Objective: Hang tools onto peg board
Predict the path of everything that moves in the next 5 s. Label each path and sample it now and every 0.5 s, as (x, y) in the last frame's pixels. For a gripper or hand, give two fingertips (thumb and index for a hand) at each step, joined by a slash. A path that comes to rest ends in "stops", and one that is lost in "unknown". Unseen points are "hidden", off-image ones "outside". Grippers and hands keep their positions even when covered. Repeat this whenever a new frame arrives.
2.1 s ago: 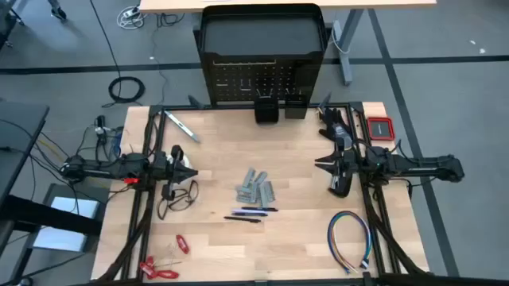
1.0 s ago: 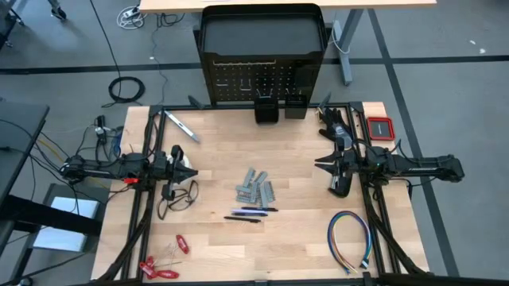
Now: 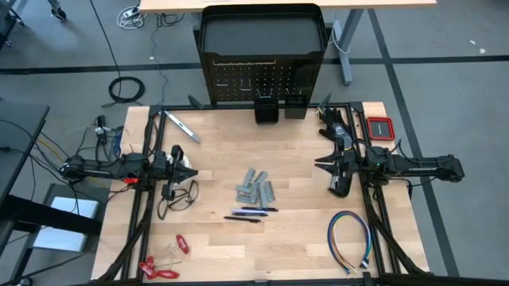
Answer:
black-framed safety glasses: (184, 196) (184, 196) (184, 196) (184, 196) (184, 196) (184, 196) (184, 196) (184, 196) (187, 196) (205, 188) (223, 169)
black-framed safety glasses: (171, 204) (171, 204) (171, 204) (171, 204) (171, 204) (171, 204) (171, 204) (170, 204) (166, 200) (161, 191) (161, 191)
robot's left gripper: (197, 173)/(197, 174) (197, 173)/(197, 174) (197, 173)/(197, 174) (197, 173)/(197, 173) (191, 167)/(190, 168) (191, 170)/(191, 170) (212, 183)/(212, 183) (194, 186)/(195, 188) (198, 192)/(201, 194) (220, 178)/(220, 179) (227, 161)/(231, 162)
robot's right gripper: (315, 164)/(315, 161) (315, 164)/(315, 161) (315, 164)/(315, 161) (315, 164)/(315, 161) (317, 151)/(318, 147) (327, 154)/(325, 151) (289, 196)/(288, 192) (261, 193)/(261, 188) (259, 187)/(260, 180) (248, 188)/(249, 182) (244, 193)/(248, 183)

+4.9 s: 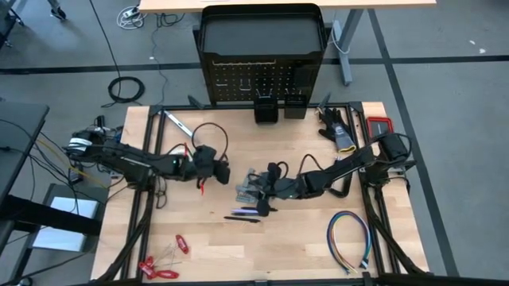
human hand: outside outside outside outside (244, 278)/(247, 266) (246, 270)/(247, 257) (246, 268)/(247, 254) (248, 268)/(248, 254) (249, 267)/(246, 252) stops
robot's left gripper: (227, 162)/(229, 163) (222, 151)/(227, 156) (205, 138)/(209, 143) (203, 137)/(208, 143) (203, 136)/(208, 142) stops
robot's right gripper: (246, 191)/(249, 183) (239, 179)/(244, 168) (230, 132)/(238, 123) (213, 109)/(220, 101) (216, 95)/(223, 87) (218, 94)/(223, 85) (218, 93)/(223, 83) (218, 99)/(222, 89) (218, 92)/(221, 82) (224, 87)/(224, 84) (223, 87)/(223, 85)

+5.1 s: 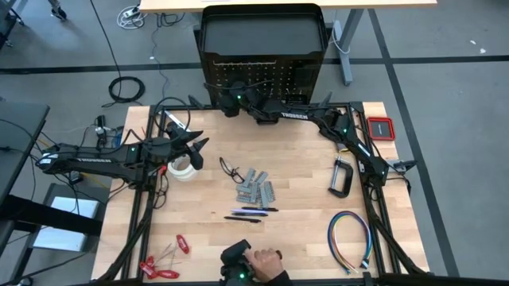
robot's left gripper: (203, 132)/(208, 138) (203, 132)/(208, 138) (203, 132)/(209, 138) (204, 131)/(209, 138) (204, 131)/(209, 138) (204, 132)/(209, 138) (199, 132)/(204, 138) (198, 127)/(203, 134) stops
robot's right gripper: (223, 88)/(224, 85) (227, 83)/(227, 81) (227, 85)/(227, 84) (226, 87)/(226, 87) (225, 89)/(225, 89) (223, 101)/(223, 95) (221, 91)/(221, 84) (222, 88)/(222, 83) (223, 83)/(223, 83) (223, 83)/(223, 82) (221, 87)/(221, 86)

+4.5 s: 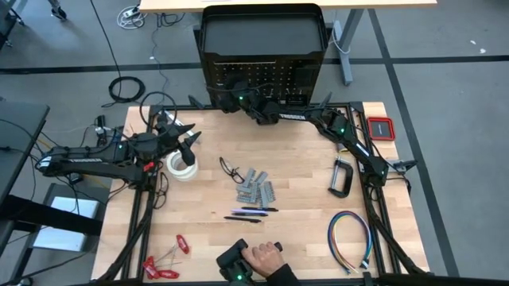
human hand: (248, 264)/(243, 249) (249, 264)/(244, 249) (249, 264)/(245, 249) (251, 264)/(246, 247) (252, 265)/(248, 247) (254, 281)/(251, 265) outside outside outside outside outside
robot's left gripper: (196, 125)/(201, 132) (196, 125)/(201, 132) (196, 125)/(201, 132) (196, 125)/(201, 132) (196, 125)/(201, 132) (195, 126)/(201, 133) (195, 128)/(200, 135) (202, 135)/(207, 141) (213, 142)/(218, 149) (223, 145)/(226, 153) (232, 151)/(234, 160)
robot's right gripper: (223, 83)/(223, 82) (221, 87)/(221, 86) (223, 88)/(223, 87) (225, 89)/(225, 87) (226, 91)/(226, 85) (229, 100)/(229, 92) (250, 141)/(252, 132) (242, 181)/(246, 172) (241, 183)/(245, 176) (241, 179)/(242, 177) (245, 164)/(246, 163)

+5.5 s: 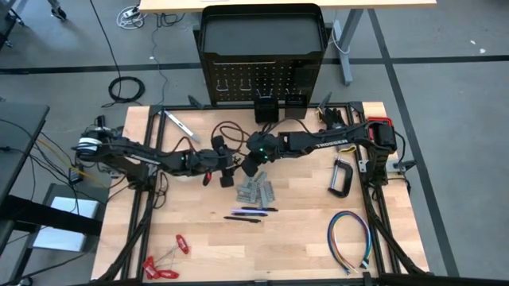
black-framed safety glasses: (235, 159) (235, 156) (236, 156) (237, 155) (238, 154) (241, 151) (236, 148) (233, 147) (231, 147) (233, 152) (234, 156)
robot's left gripper: (240, 151)/(243, 164) (242, 151)/(245, 167) (241, 151)/(244, 167) (239, 151)/(242, 163) (237, 151)/(239, 160) (238, 149)/(240, 157) (237, 148)/(240, 156) (238, 148)/(240, 156) (228, 143)/(231, 151) (227, 149)/(229, 158) (234, 146)/(236, 155)
robot's right gripper: (246, 159)/(247, 158) (244, 158)/(245, 157) (242, 157)/(244, 156) (242, 157)/(243, 155) (241, 156)/(243, 154) (242, 151)/(247, 144) (233, 154)/(237, 147) (230, 157)/(233, 150) (231, 156)/(231, 155) (229, 170)/(229, 170) (230, 173)/(230, 173)

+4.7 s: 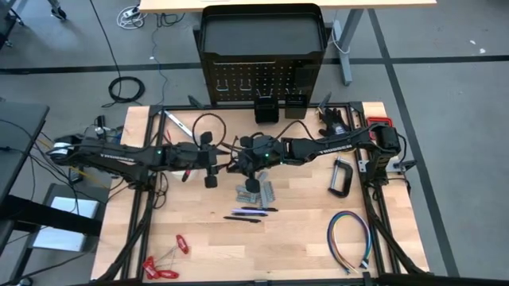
black-framed safety glasses: (234, 155) (235, 156) (232, 157) (229, 156) (227, 165) (228, 160) stops
robot's left gripper: (232, 153)/(233, 162) (229, 141)/(232, 150) (221, 140)/(223, 149) (230, 140)/(233, 149) (229, 154)/(229, 164) (233, 150)/(234, 155) (225, 150)/(225, 151) (232, 151)/(232, 157) (234, 145)/(235, 152) (234, 153)/(235, 159) (234, 154)/(234, 157)

